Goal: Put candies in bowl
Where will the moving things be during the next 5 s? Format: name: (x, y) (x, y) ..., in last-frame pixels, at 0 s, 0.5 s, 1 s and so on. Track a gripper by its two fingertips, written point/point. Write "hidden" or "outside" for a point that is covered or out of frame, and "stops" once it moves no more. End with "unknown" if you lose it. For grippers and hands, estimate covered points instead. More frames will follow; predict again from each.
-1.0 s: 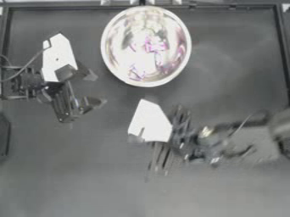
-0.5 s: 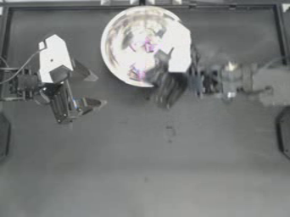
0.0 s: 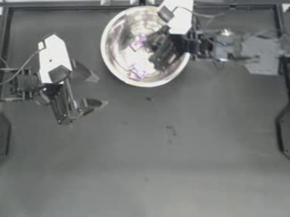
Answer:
pink and white wrapped candy: (143, 45) (142, 54) (142, 60) stops
left gripper: (99, 80)/(107, 103) (99, 81)/(107, 103) (99, 81)/(108, 104) (101, 83)/(109, 105) (103, 84)/(110, 107) (103, 84)/(109, 111) (95, 84)/(100, 111) (87, 89)/(90, 118) (82, 91)/(84, 119) (79, 92)/(80, 121) (75, 94)/(76, 122)
right gripper: (145, 41)/(143, 45) (144, 34)/(138, 41) (146, 26)/(136, 39) (153, 30)/(140, 49) (160, 52)/(149, 74) (170, 64)/(163, 88) (181, 77)/(174, 104) (189, 85)/(184, 113) (193, 91)/(189, 119) (199, 92)/(197, 119) (206, 93)/(204, 120)

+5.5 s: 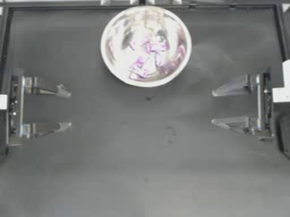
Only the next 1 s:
left gripper: (71, 95)/(72, 124) (65, 95)/(65, 124) (59, 94)/(59, 124)
right gripper: (213, 94)/(212, 121) (220, 90)/(220, 118) (227, 86)/(227, 115)

